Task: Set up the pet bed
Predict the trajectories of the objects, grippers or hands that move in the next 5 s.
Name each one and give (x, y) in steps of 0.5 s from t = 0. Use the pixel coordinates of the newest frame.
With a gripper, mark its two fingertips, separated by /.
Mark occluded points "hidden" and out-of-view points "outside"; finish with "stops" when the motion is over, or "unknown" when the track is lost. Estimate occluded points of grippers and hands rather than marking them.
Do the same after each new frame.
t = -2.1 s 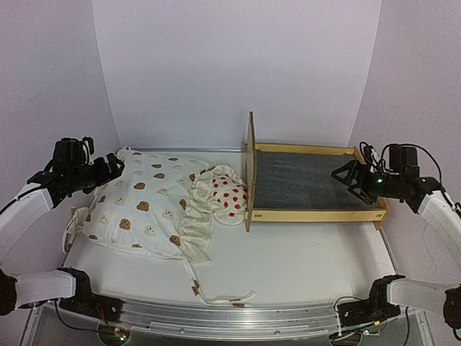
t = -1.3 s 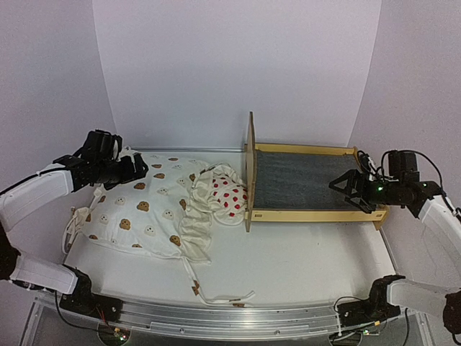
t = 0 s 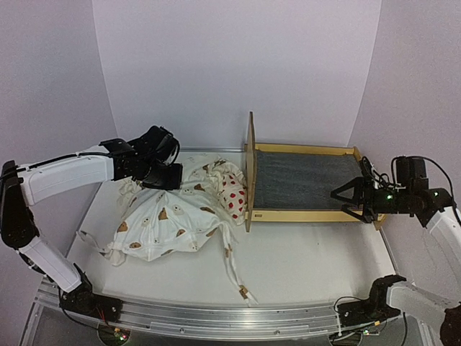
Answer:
white bear-print ruffled cushion: (171, 213) (183, 225) (180, 227) (180, 227) (180, 229) (174, 225) (168, 200) (207, 161) (277, 142) (317, 148) (315, 153)
robot's left gripper: (175, 182)/(175, 182) (162, 199)/(189, 204) (145, 158)/(171, 159) (149, 182)/(170, 183) (156, 196)/(167, 196) (156, 187)/(156, 187) (138, 148)/(138, 148) (171, 124)/(171, 124) (241, 115)/(242, 115) (295, 123)/(295, 123) (296, 126)/(296, 126)
robot's right gripper: (332, 194)/(341, 208) (281, 161)/(294, 168) (224, 234)/(252, 227) (192, 266)/(222, 263) (187, 265)/(206, 266) (189, 263)/(189, 263) (197, 205)/(197, 205) (260, 100)/(260, 100) (325, 85)/(325, 85) (358, 104)/(358, 104) (363, 118)/(363, 118)

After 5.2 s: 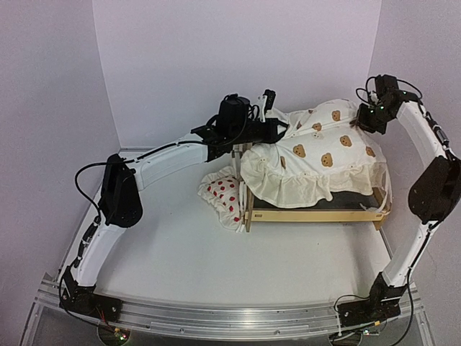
white bear-print ruffled cushion: (314, 156) (312, 159) (317, 167) (320, 171) (316, 173) (301, 177) (291, 180) (290, 181) (290, 181) (290, 180) (287, 178)
wooden pet bed frame with grey base: (312, 183) (312, 183) (306, 183) (303, 183) (300, 183) (285, 186) (275, 188) stops
small red-spotted ruffled pillow: (223, 197) (223, 197) (218, 196) (216, 196) (212, 193) (199, 191) (190, 192) stops
robot's left gripper: (288, 129)/(288, 129) (289, 131)/(290, 131) (266, 137)/(284, 137) (239, 129)/(262, 132) (239, 144)/(254, 146) (220, 139)/(223, 139) (208, 127)/(234, 132) (247, 153)/(271, 161) (233, 155)/(255, 158) (246, 175)/(259, 176) (256, 165)/(257, 165)
robot's right gripper: (360, 127)/(360, 127) (352, 144)/(353, 144) (364, 146)/(364, 146) (358, 151)/(358, 151) (350, 151)/(351, 152) (328, 161)/(328, 161) (329, 164)/(329, 164) (341, 173)/(341, 173) (342, 179)/(342, 179) (341, 179)/(341, 179) (337, 164)/(337, 164)

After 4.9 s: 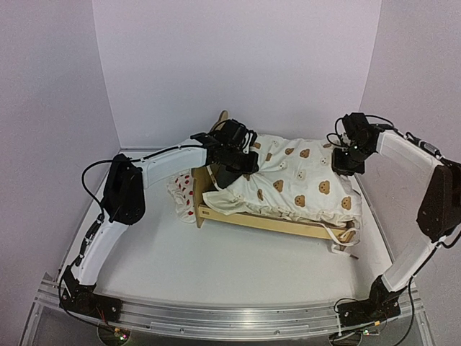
white bear-print ruffled cushion: (289, 180) (283, 175) (278, 180) (278, 183) stops
robot's left gripper: (256, 170)/(257, 170) (255, 133)/(256, 133) (244, 144)/(245, 144) (242, 145)/(245, 145) (230, 141)/(253, 143) (175, 134)/(197, 134) (167, 149)/(185, 147) (173, 172)/(189, 174) (187, 165)/(193, 166) (192, 166)/(192, 166) (162, 213)/(173, 214)
robot's right gripper: (337, 172)/(337, 172) (334, 159)/(334, 159) (325, 165)/(325, 165) (329, 160)/(329, 160) (321, 160)/(341, 166) (283, 154)/(302, 158) (229, 191)/(247, 186) (229, 193)/(247, 187) (231, 194)/(249, 189) (236, 196)/(251, 192) (237, 193)/(252, 189)

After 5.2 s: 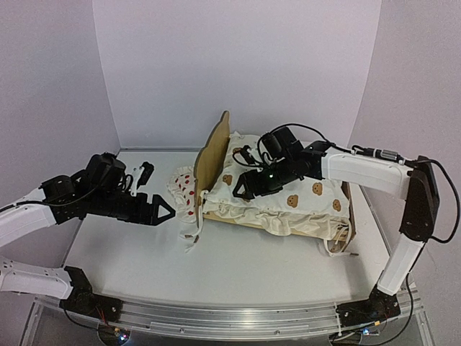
white bear-print ruffled cushion: (278, 186) (278, 186) (279, 186) (291, 182) (300, 180) stops
robot's left gripper: (152, 213)/(174, 214) (149, 208)/(170, 208) (151, 206)/(170, 206) (164, 209)/(179, 210) (196, 216)/(209, 221) (229, 204)/(241, 209) (241, 214)/(253, 222) (246, 214)/(257, 221) (249, 210)/(256, 215) (253, 206)/(253, 206) (244, 185)/(244, 185)
robot's right gripper: (234, 195)/(250, 192) (216, 202)/(231, 197) (223, 202)/(223, 202) (236, 170)/(236, 170) (254, 151)/(254, 151) (273, 170)/(273, 170) (276, 173)/(276, 173) (277, 166)/(278, 166) (278, 165)/(278, 165) (278, 165)/(278, 165) (273, 169)/(273, 169)

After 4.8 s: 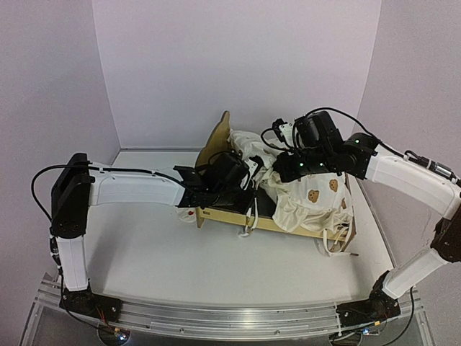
robot's left gripper: (251, 195)/(251, 195) (241, 179)/(241, 179) (234, 173)/(234, 173) (232, 171)/(232, 171) (228, 175)/(228, 175) (217, 178)/(218, 178) (229, 159)/(229, 159) (226, 175)/(226, 175) (227, 183)/(227, 183) (226, 182)/(226, 182) (228, 186)/(228, 186)
robot's right gripper: (275, 167)/(275, 167) (270, 171)/(270, 171) (269, 171)/(269, 171) (267, 174)/(267, 174) (267, 174)/(267, 174) (265, 176)/(265, 176) (266, 173)/(266, 173) (266, 173)/(266, 173) (265, 174)/(265, 174) stops

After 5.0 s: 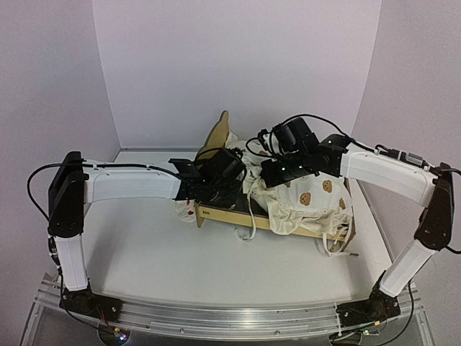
robot's left gripper: (228, 186)/(228, 186) (233, 192)/(233, 192) (249, 199)/(249, 199) (263, 199)/(263, 199) (226, 188)/(226, 188) (226, 171)/(226, 171) (235, 173)/(235, 173) (234, 184)/(234, 184) (227, 183)/(227, 183) (224, 189)/(224, 189) (226, 189)/(226, 189)
robot's right gripper: (264, 175)/(264, 175) (272, 169)/(272, 169) (277, 173)/(277, 173) (287, 166)/(287, 166) (273, 168)/(274, 168) (270, 165)/(270, 165) (276, 165)/(276, 165) (278, 167)/(278, 167) (272, 169)/(272, 169) stops

